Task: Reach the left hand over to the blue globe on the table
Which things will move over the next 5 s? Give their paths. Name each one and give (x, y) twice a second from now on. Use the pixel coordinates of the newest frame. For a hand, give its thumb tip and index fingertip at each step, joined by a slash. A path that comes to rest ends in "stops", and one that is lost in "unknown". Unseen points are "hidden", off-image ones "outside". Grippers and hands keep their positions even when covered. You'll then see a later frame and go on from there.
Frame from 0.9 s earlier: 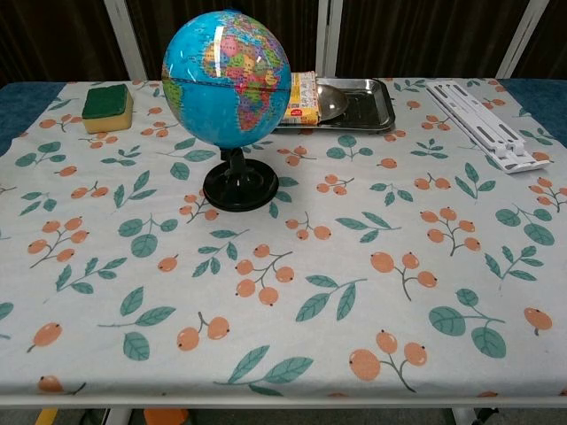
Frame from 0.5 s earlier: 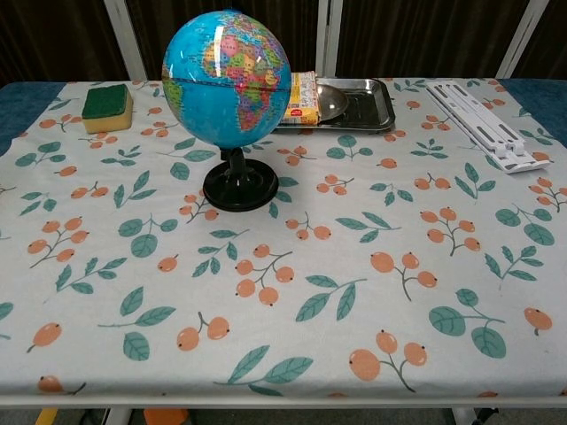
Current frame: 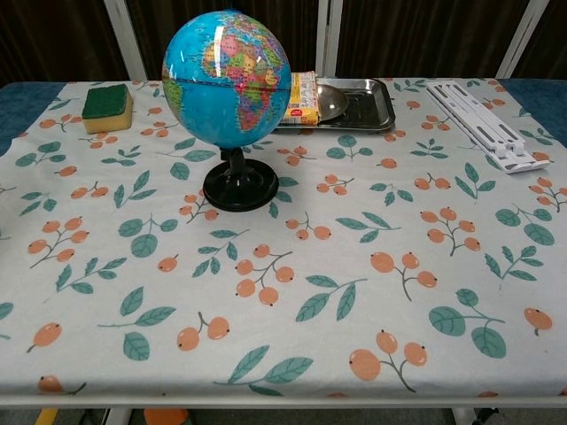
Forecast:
left robot hand: outside (15, 160)/(40, 0) (142, 154)/(218, 4) (188, 170)/(262, 38) (172, 165)/(242, 33) (143, 158)/(204, 25) (128, 145)/(187, 2) (168, 161)/(245, 14) (154, 164)/(223, 29) (96, 154)/(148, 24) outside

